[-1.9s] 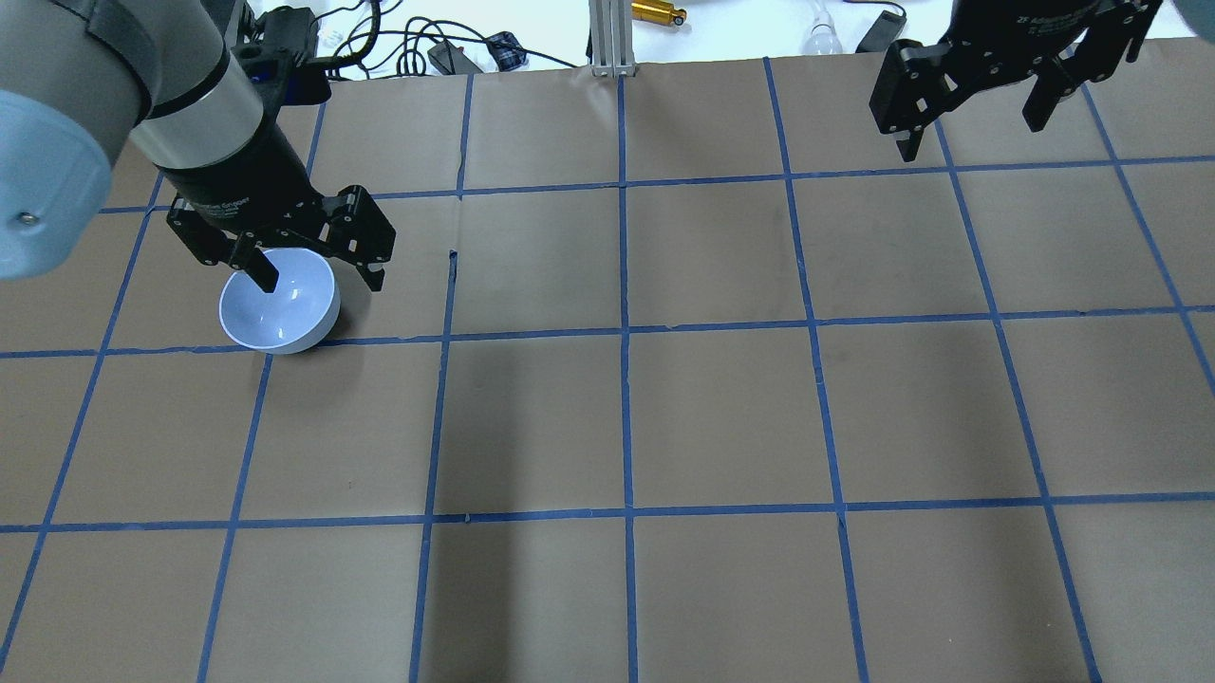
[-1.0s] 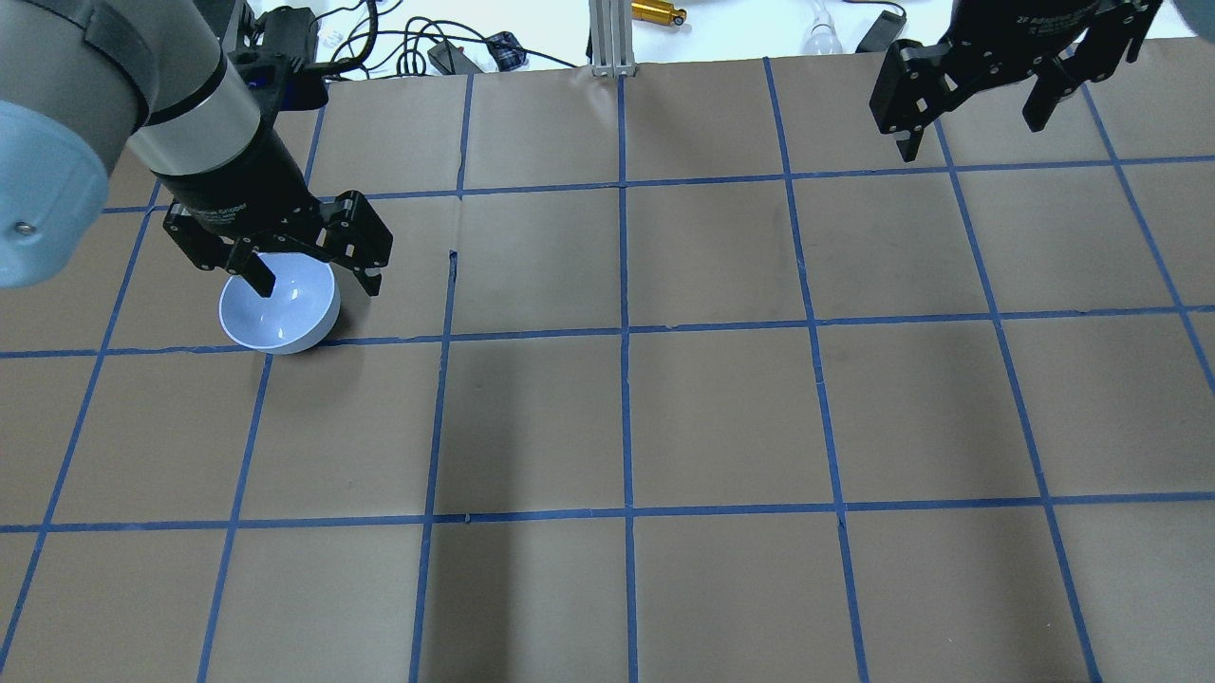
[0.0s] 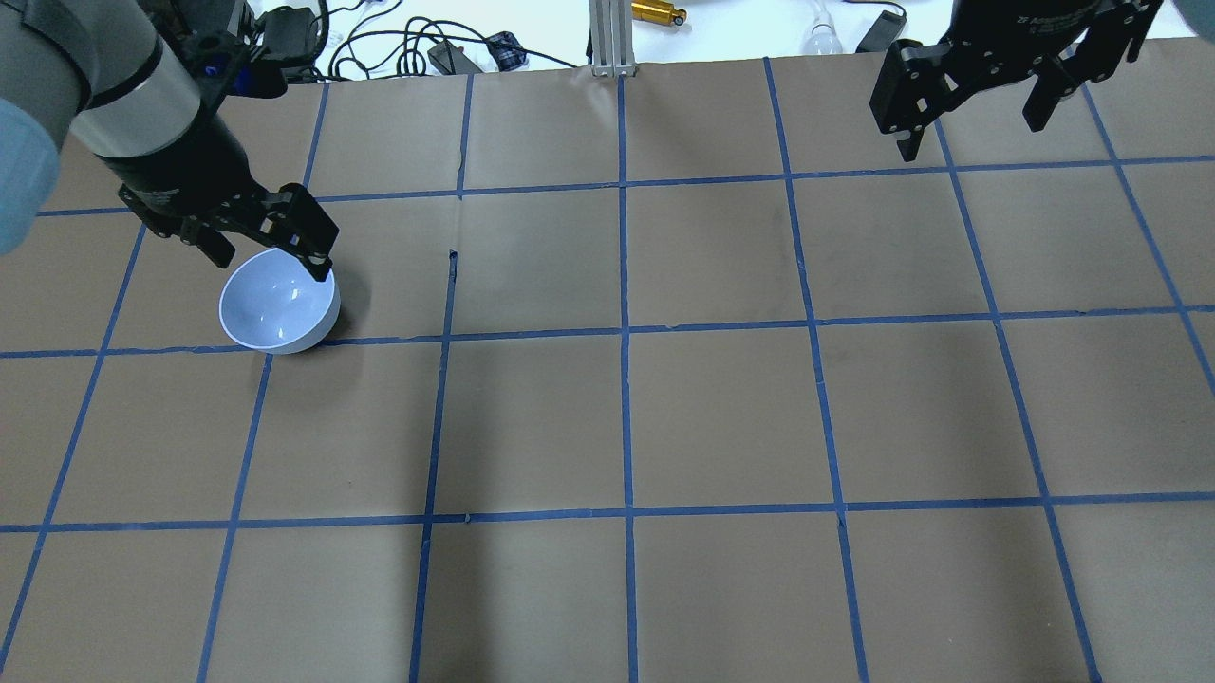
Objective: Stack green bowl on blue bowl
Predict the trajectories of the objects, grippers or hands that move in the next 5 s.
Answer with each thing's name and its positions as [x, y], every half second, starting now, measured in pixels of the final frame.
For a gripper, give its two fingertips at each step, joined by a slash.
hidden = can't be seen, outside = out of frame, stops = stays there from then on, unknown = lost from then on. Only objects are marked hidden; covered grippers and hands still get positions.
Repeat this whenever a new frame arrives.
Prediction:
robot's left gripper: [236, 264]/[325, 274] [114, 255]/[188, 281] outside/[13, 337] outside outside outside outside outside outside outside outside

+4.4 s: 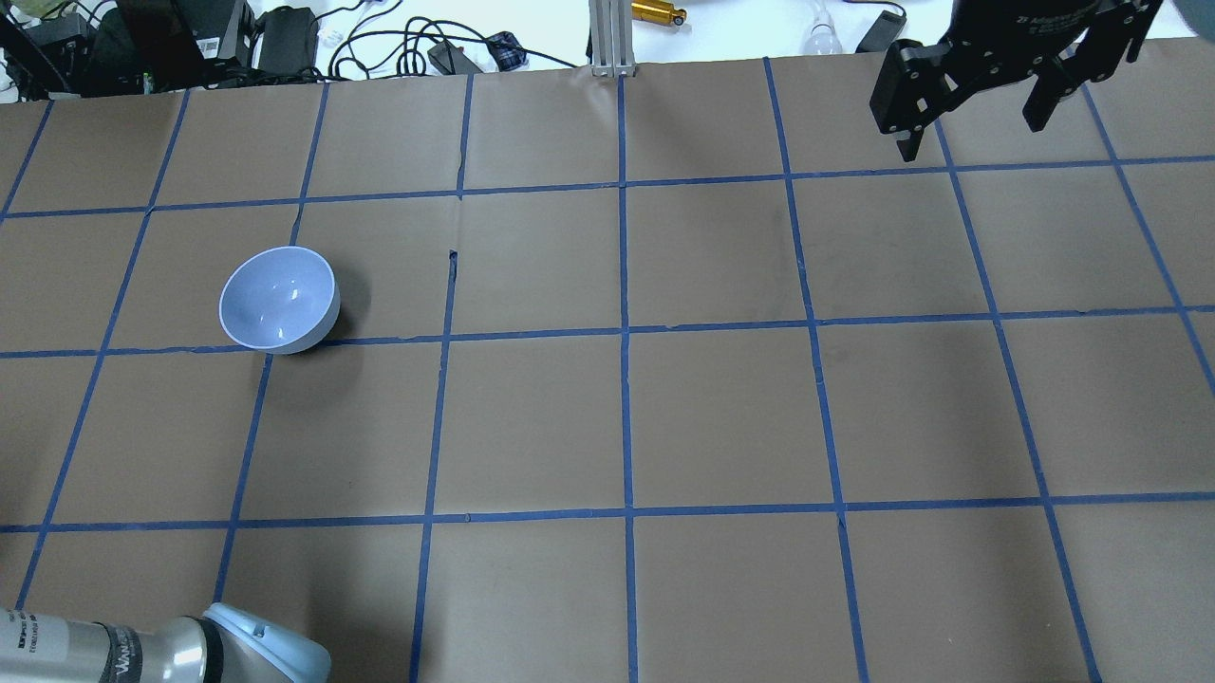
green bowl: hidden hidden hidden hidden hidden hidden hidden [59, 180] [181, 197] [244, 219] [252, 245]
robot's left gripper: outside outside outside outside outside outside outside [60, 247]/[60, 251] [212, 260]/[213, 263] [269, 272]/[270, 275] [279, 295]/[280, 298]

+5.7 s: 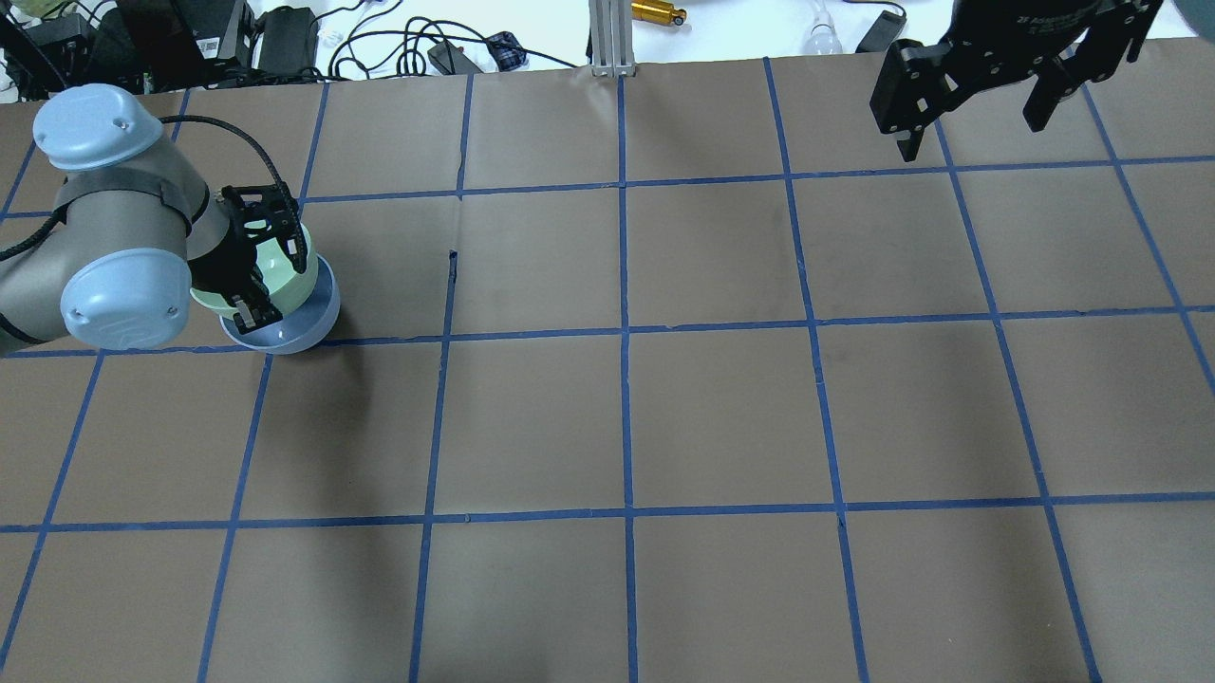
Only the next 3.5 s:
green bowl: [256, 273] [270, 294] stops
robot's left gripper: [276, 319]/[277, 322] [274, 316]/[280, 332] [237, 283]/[276, 334] [224, 270]/[293, 292] [238, 255]/[322, 259] [265, 257]/[358, 262] [258, 274]/[354, 279] [262, 279]/[358, 280]

